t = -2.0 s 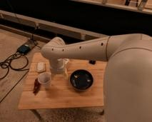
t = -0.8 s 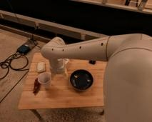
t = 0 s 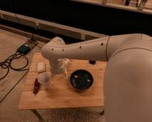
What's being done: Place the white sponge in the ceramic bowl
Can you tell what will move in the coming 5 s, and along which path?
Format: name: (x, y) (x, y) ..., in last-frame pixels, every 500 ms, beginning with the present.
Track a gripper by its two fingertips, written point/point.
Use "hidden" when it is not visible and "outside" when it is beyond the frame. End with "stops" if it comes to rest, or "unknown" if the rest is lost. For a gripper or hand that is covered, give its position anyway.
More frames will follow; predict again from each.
robot's right gripper: (53, 80)/(68, 78) (53, 80)/(68, 78) (53, 80)/(68, 78) (43, 79)/(58, 76) (31, 82)/(47, 77) (22, 89)/(39, 82) (19, 91)/(35, 84) (20, 88)/(35, 83) (19, 84)/(33, 78) (26, 77)/(39, 72) (28, 75)/(40, 69)

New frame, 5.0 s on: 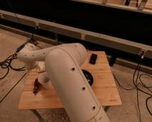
white sponge: (41, 67) (41, 67) (41, 67) (41, 67) (41, 67) (41, 67) hidden (42, 65) (47, 65) (56, 68) (65, 74)
robot's right gripper: (28, 75)/(40, 69) (29, 74)/(40, 69) (29, 74)/(41, 68) (33, 71)/(44, 66) (34, 71)/(45, 66) (35, 68)/(45, 64) (37, 68)/(42, 66) (40, 65)/(41, 65) (46, 63)/(47, 63) (56, 66)/(57, 66) (65, 71)/(66, 71)

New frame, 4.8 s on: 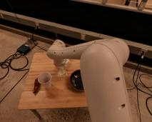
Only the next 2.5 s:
white sponge: (62, 72) (71, 77) (78, 79) (79, 79) stops
robot's right gripper: (62, 69)/(63, 69) (71, 73)/(72, 73) (78, 75)/(81, 76) (77, 74)/(89, 75) (74, 73)/(89, 73) (74, 72)/(88, 72)

